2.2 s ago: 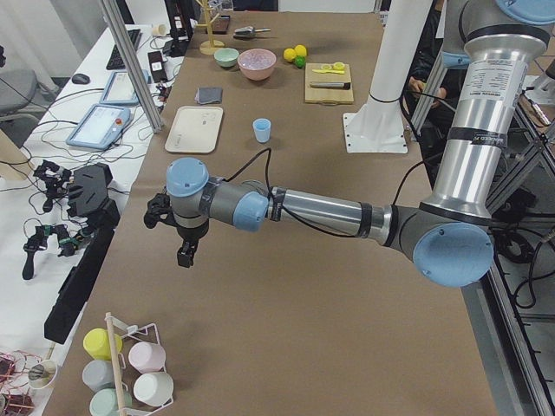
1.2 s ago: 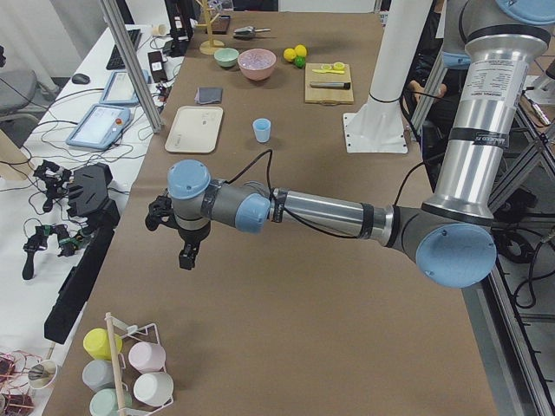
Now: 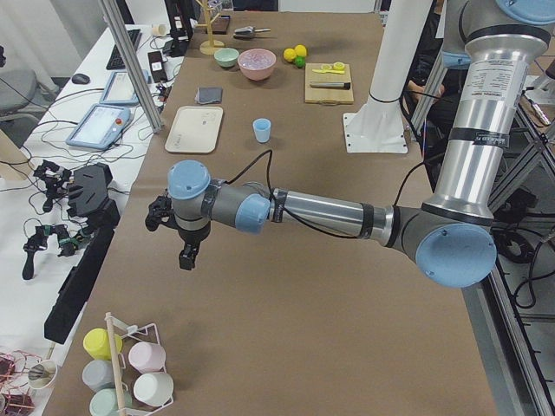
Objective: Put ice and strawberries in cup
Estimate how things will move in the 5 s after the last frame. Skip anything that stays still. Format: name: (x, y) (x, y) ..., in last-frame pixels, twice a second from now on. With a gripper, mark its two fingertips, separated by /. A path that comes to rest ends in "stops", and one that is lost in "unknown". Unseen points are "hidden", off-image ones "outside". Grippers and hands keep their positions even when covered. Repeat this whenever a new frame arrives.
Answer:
right gripper: outside outside outside outside outside outside outside outside (257, 31)/(259, 30) (254, 42)/(256, 41) (251, 53)/(253, 51)

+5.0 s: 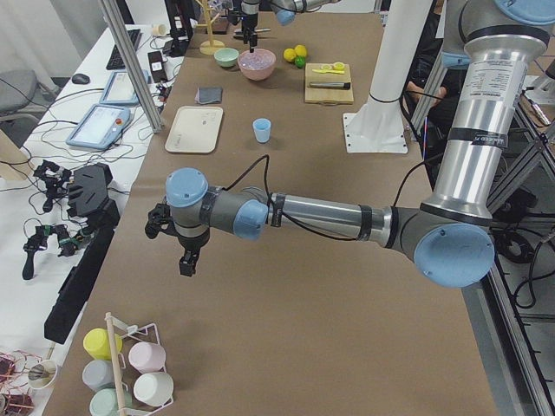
clear ice cube: hidden hidden hidden hidden hidden hidden hidden (251, 56) (251, 56) (253, 65) (258, 88)
right gripper: (251, 53)/(253, 51) (253, 60)/(255, 58) (254, 65)/(256, 63) (254, 66)/(255, 64) (253, 67)/(255, 66) (253, 68)/(255, 67) (252, 67)/(254, 66) (251, 61)/(253, 59) (250, 57)/(252, 55) (252, 65)/(254, 64) (258, 88)/(259, 86)

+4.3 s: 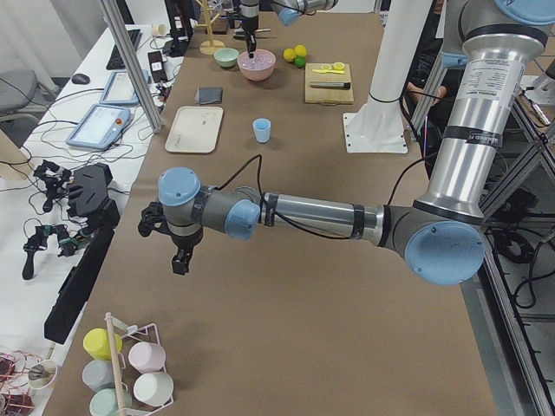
clear ice cube: (251, 55) (256, 78) (262, 101) hidden hidden hidden hidden hidden hidden hidden hidden
right gripper: (250, 56)/(251, 55) (255, 79)/(257, 77) (261, 101)/(263, 100) (263, 114)/(265, 112) (261, 116)/(263, 114) (259, 111)/(260, 108) (253, 85)/(255, 83) (247, 60)/(249, 58) (244, 51)/(246, 49) (241, 47)/(243, 45) (242, 52)/(246, 49)

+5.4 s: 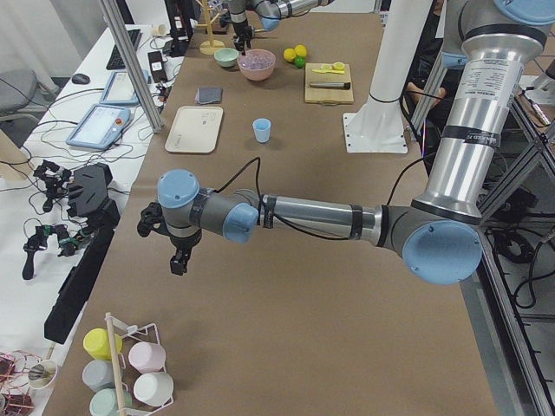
clear ice cube: hidden hidden hidden hidden hidden hidden hidden (246, 46) (254, 68) (262, 90) (266, 107)
right gripper: (243, 55)/(248, 51) (244, 57)/(249, 53) (245, 59)/(251, 54) (246, 59)/(251, 55) (247, 58)/(251, 55) (248, 57)/(251, 55) (246, 50)/(248, 48) (244, 46)/(247, 44) (252, 67)/(255, 65) (260, 89)/(263, 87) (266, 106)/(268, 104)

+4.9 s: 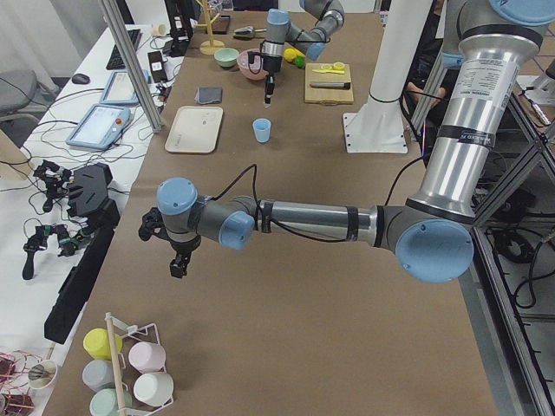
clear ice cube: (267, 105) (265, 112) (263, 118) (264, 120) hidden hidden hidden hidden hidden hidden hidden
right gripper: (266, 104)/(269, 102) (264, 111)/(267, 109) (262, 117)/(265, 115) (263, 119)/(265, 118) (257, 98)/(259, 96) (251, 75)/(253, 73) (244, 52)/(247, 50) (248, 56)/(250, 54) (252, 62)/(253, 60) (256, 69)/(257, 66) (256, 69)/(257, 67)

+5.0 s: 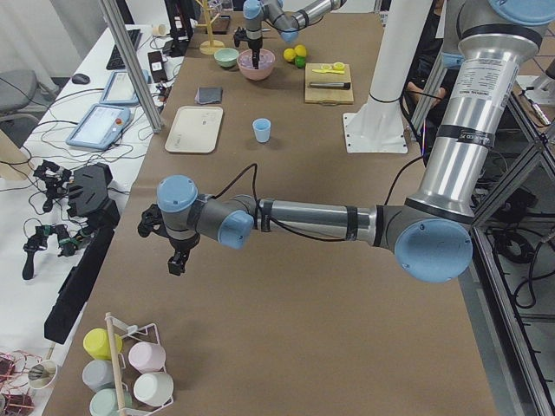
clear ice cube: hidden hidden hidden hidden (249, 60) (252, 86) (255, 107) hidden hidden hidden hidden
left gripper: (172, 273)/(179, 275) (172, 273)/(179, 275) (172, 273)/(179, 274) (172, 272)/(179, 274) (172, 273)/(179, 275) (173, 275)/(180, 277) (174, 276)/(181, 278) (174, 276)/(181, 278) (173, 276)/(180, 278) (180, 264)/(187, 266) (198, 233)/(204, 234)
right gripper: (256, 69)/(257, 67) (256, 69)/(257, 67) (253, 63)/(254, 61) (249, 56)/(251, 54) (248, 62)/(250, 60) (251, 88)/(253, 86) (254, 110)/(256, 108) (256, 112)/(258, 110) (257, 114)/(259, 112) (256, 105)/(258, 103) (251, 78)/(253, 76)

